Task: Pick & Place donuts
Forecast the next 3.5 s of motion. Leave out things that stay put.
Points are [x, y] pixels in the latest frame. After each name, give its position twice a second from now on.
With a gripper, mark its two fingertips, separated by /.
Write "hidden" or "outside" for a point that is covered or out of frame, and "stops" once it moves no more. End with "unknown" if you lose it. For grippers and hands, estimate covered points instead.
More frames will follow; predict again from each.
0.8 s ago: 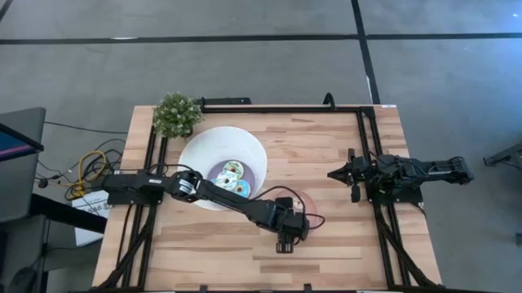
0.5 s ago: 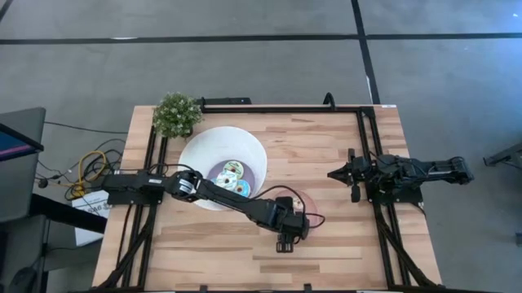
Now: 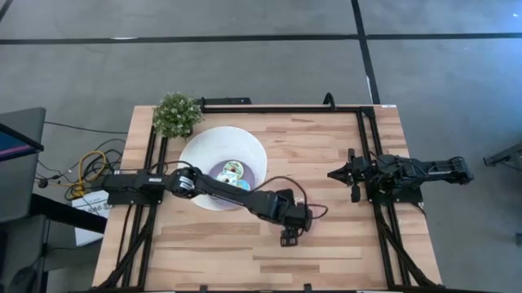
robot's left gripper: [293, 212]/[295, 229] [289, 201]/[289, 203] [269, 186]/[269, 186] [231, 177]/[231, 177] [206, 169]/[206, 169] [203, 174]/[203, 174] stops

